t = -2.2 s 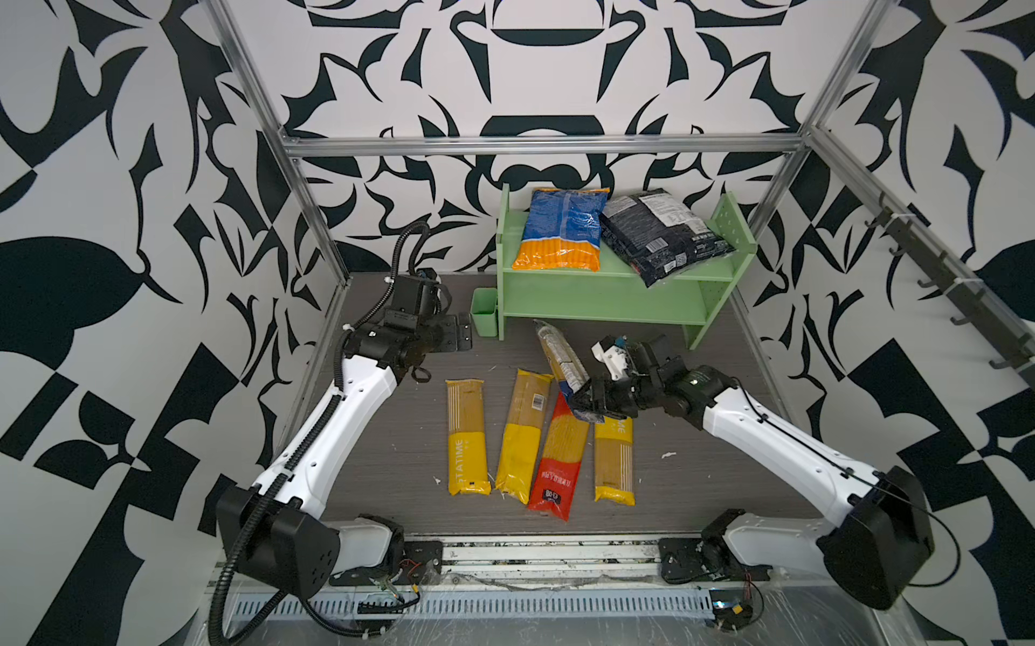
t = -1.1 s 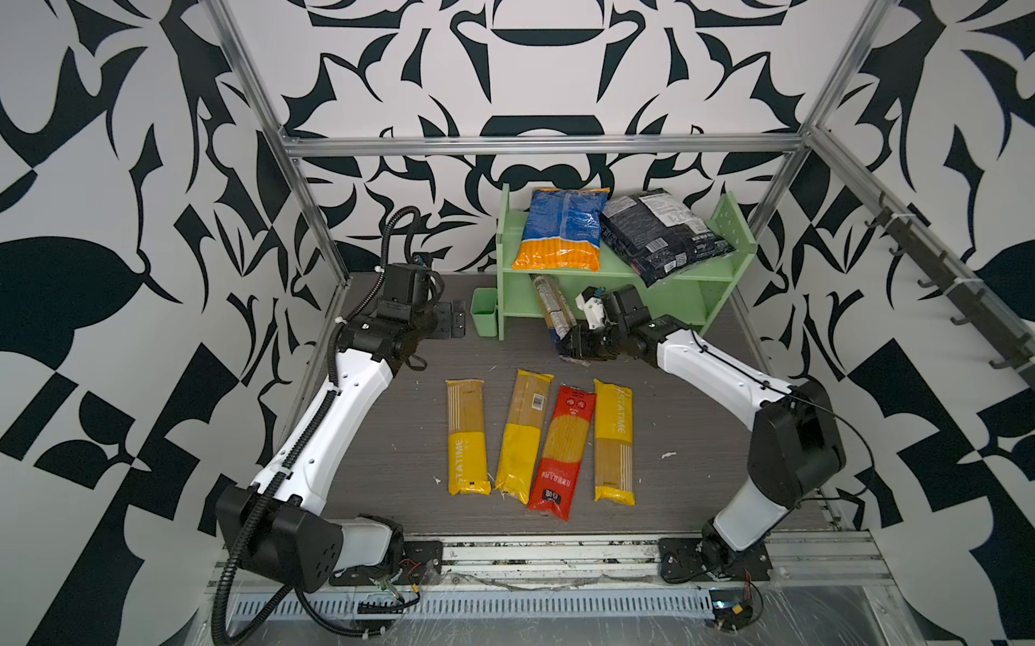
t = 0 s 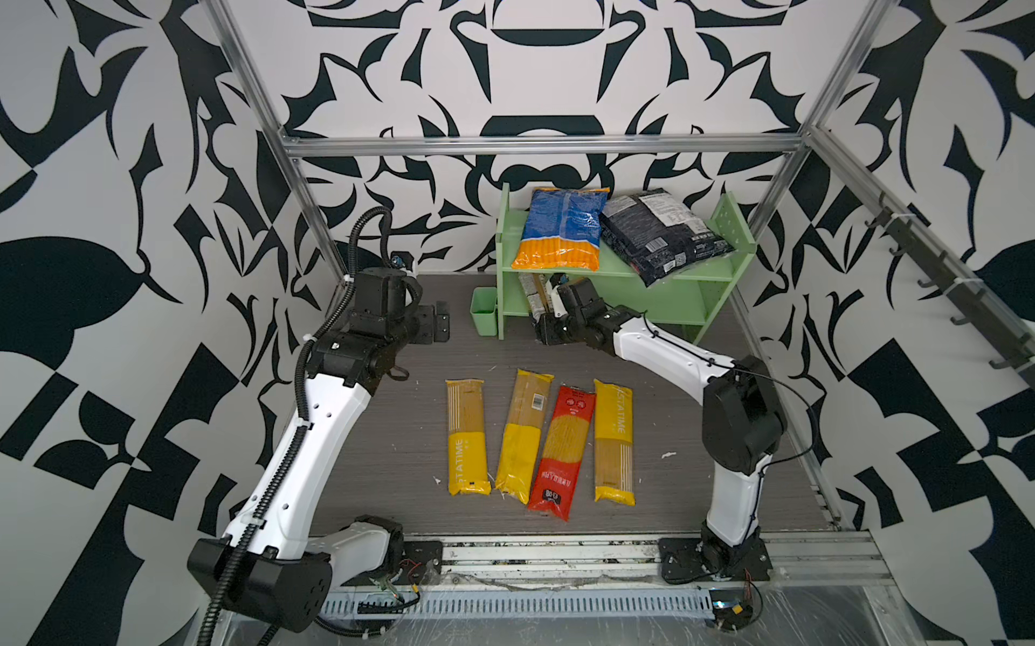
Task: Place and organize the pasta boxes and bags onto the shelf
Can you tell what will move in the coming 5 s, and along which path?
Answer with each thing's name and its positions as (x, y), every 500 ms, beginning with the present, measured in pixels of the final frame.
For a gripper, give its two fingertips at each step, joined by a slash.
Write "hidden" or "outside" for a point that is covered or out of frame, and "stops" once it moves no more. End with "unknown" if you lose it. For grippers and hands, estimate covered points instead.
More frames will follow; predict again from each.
robot's right gripper: (537, 328)/(552, 326) (533, 325)/(547, 324) (531, 326)/(546, 326) (530, 314)/(544, 316) (528, 308)/(540, 314) (523, 300)/(538, 310) (517, 291)/(536, 304) (536, 292)/(556, 305) (526, 317)/(543, 331) (519, 311)/(526, 320) (519, 314)/(519, 315)

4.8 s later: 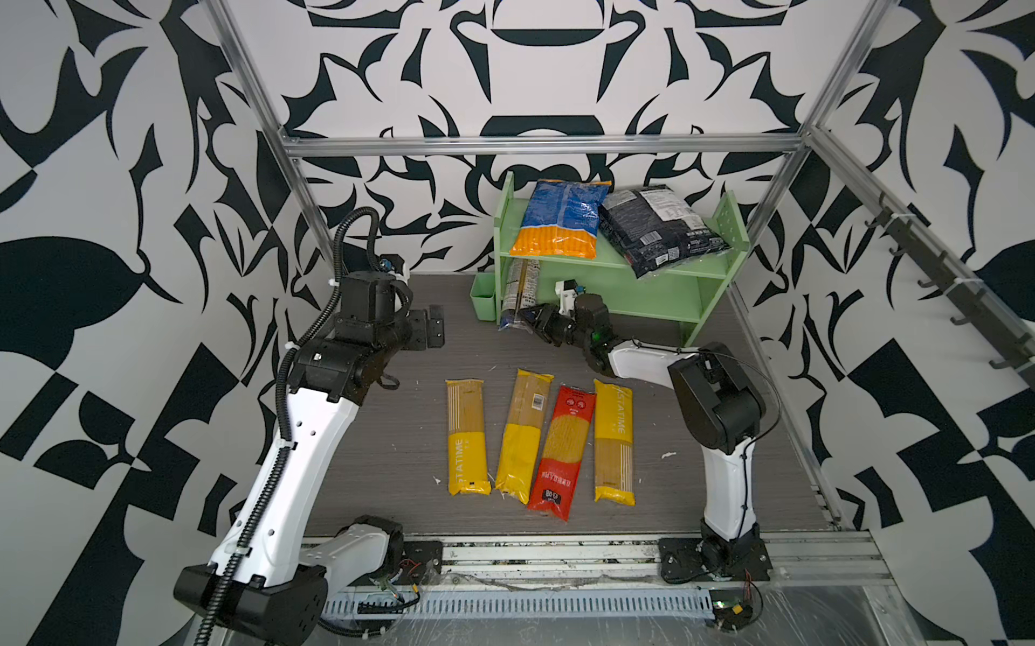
clear and dark spaghetti bag: (521, 284) (517, 284) (519, 283) (535, 275) stops
robot's left gripper: (390, 314)/(441, 315) (388, 313)/(440, 315) (388, 313)/(439, 315) (390, 310)/(441, 312) (387, 310)/(439, 312) (390, 314)/(441, 315) (397, 317)/(447, 315) (431, 316)/(476, 315) (452, 301)/(496, 303) stops
robot's right gripper: (518, 313)/(523, 319) (518, 312)/(519, 313) (522, 309)/(523, 310) (534, 300)/(536, 301) (527, 285)/(534, 293) (535, 291)/(545, 302) (546, 337)/(565, 344) (591, 441)/(633, 447) (598, 474)/(642, 481) (597, 483)/(636, 490) (600, 480)/(618, 485)

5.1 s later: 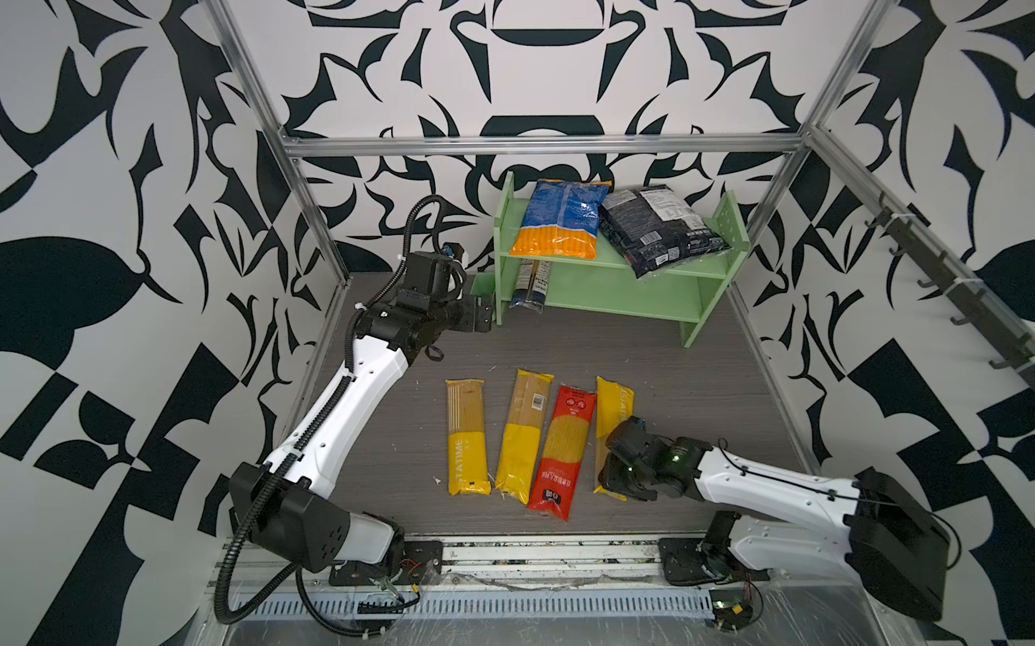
yellow spaghetti bag: (613, 438) (607, 412) (594, 374) (582, 341) (577, 329) (579, 315) (571, 291) (572, 274) stops
robot's left gripper: (448, 300)/(493, 306) (447, 290)/(493, 294) (444, 289)/(490, 293) (436, 280)/(483, 286) (424, 276)/(473, 282) (425, 283)/(473, 288) (422, 283)/(471, 287) (418, 275)/(468, 280) (415, 275)/(464, 280) (413, 276)/(462, 280) (406, 285)/(455, 289)
robot's right gripper: (600, 479)/(618, 485) (608, 457)/(622, 466) (584, 411)/(596, 418) (572, 377)/(584, 385) (568, 361)/(579, 370) (570, 350)/(581, 357) (563, 324)/(573, 330) (566, 303)/(576, 310) (557, 290)/(566, 297) (559, 285)/(574, 297) (565, 291)/(580, 303)

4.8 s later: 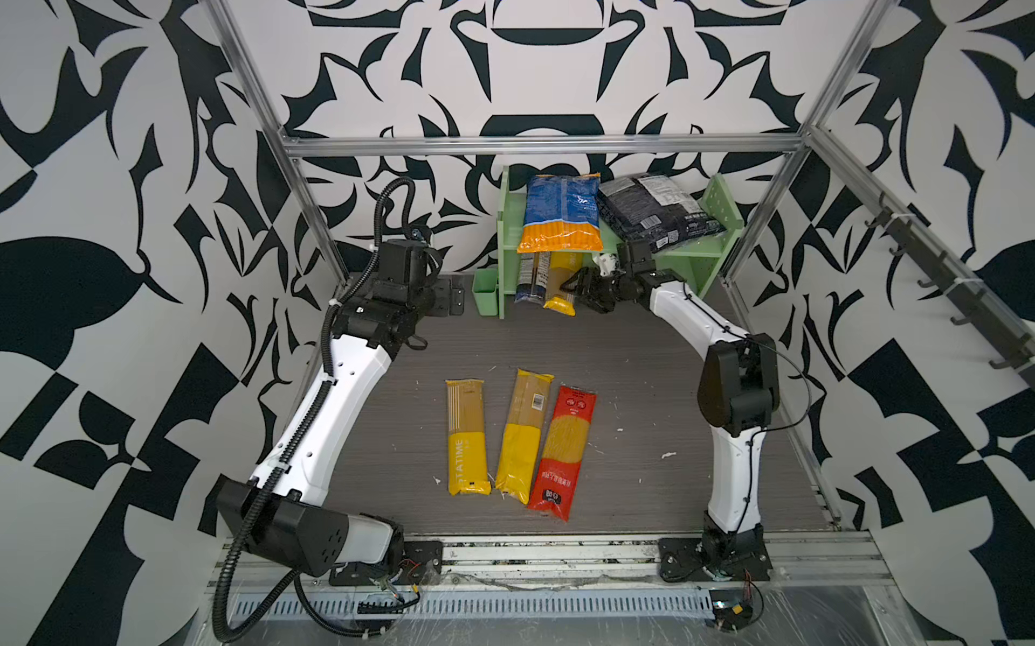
green shelf: (613, 252) (619, 260) (623, 268) stops
robot's left gripper: (409, 282)/(458, 286) (406, 288)/(455, 291) (407, 296)/(456, 299) (410, 295)/(459, 299) (413, 295)/(462, 300) (415, 299)/(463, 301) (424, 306)/(469, 308) (431, 317)/(475, 317) (430, 317)/(474, 315) (423, 313)/(469, 311) (424, 309)/(470, 307)
robot's right gripper: (562, 287)/(577, 298) (568, 296)/(590, 313) (573, 312)/(596, 329) (566, 308)/(585, 325) (568, 309)/(582, 329) (575, 322)/(588, 342) (557, 398)/(589, 409) (544, 470)/(588, 471) (542, 490)/(585, 489) (546, 485)/(584, 485) (568, 456)/(604, 456)

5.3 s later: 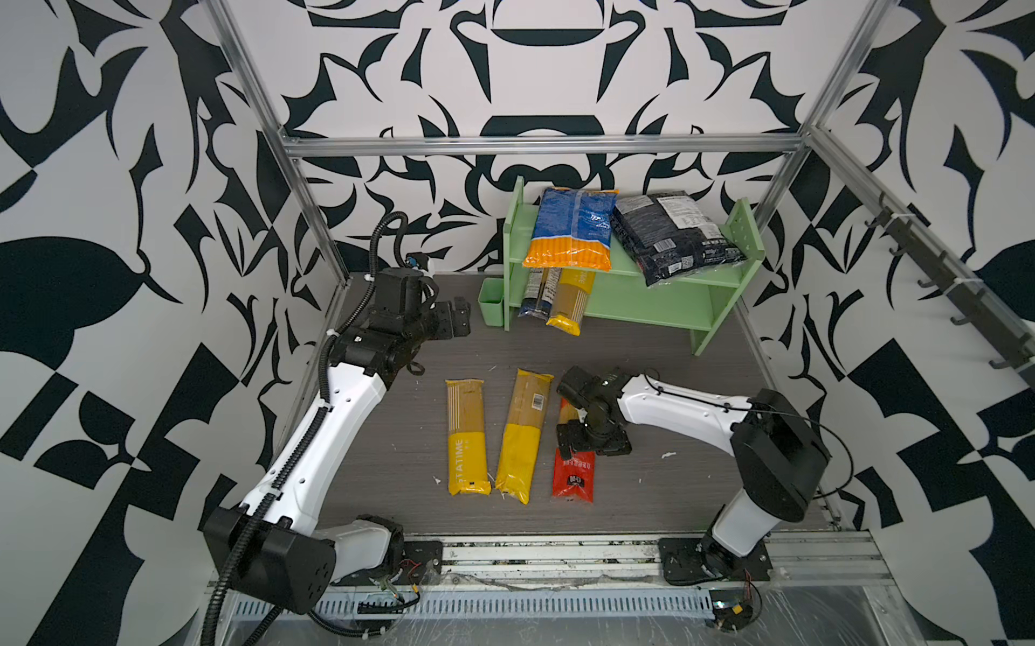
red spaghetti bag: (576, 438) (576, 438) (578, 437) (580, 435) (589, 432) (612, 435) stops
robot's left gripper: (423, 309)/(469, 307) (424, 325)/(469, 324) (415, 333)/(461, 329) (414, 333)/(459, 325) (423, 318)/(468, 314) (436, 307)/(479, 305) stops
robot's right gripper: (564, 459)/(606, 455) (550, 488)/(594, 482) (559, 493)/(599, 489) (577, 489)/(589, 488) (585, 484)/(593, 485) (605, 484)/(610, 485) (603, 470)/(609, 471) (605, 459)/(610, 460) (608, 468)/(612, 469) (610, 479)/(625, 481) (593, 464)/(633, 469)

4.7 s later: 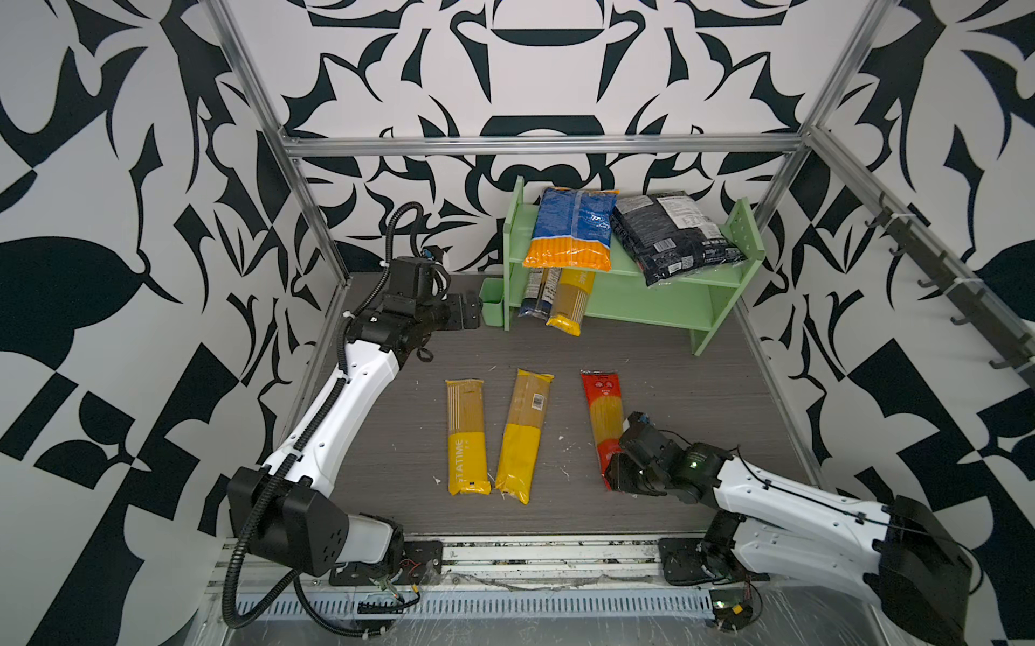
red spaghetti bag: (608, 430) (610, 431) (611, 431) (615, 412) (618, 392) (621, 370) (623, 339) (628, 318) (623, 298) (613, 286) (607, 286)
robot's left gripper: (438, 304)/(481, 303) (437, 307)/(480, 307) (435, 309)/(478, 310) (435, 309)/(478, 309) (437, 306)/(480, 306) (437, 305)/(480, 306) (435, 304)/(479, 306) (432, 297)/(476, 300) (429, 293)/(473, 295) (422, 292)/(467, 293) (418, 292)/(463, 292)
robot's right gripper: (606, 474)/(627, 477) (593, 464)/(633, 468) (606, 467)/(617, 469) (611, 474)/(617, 476) (612, 453)/(619, 454) (614, 407)/(621, 409) (613, 372)/(619, 375) (615, 350)/(620, 353) (607, 322)/(611, 326) (598, 308)/(602, 313) (598, 299)/(607, 311)

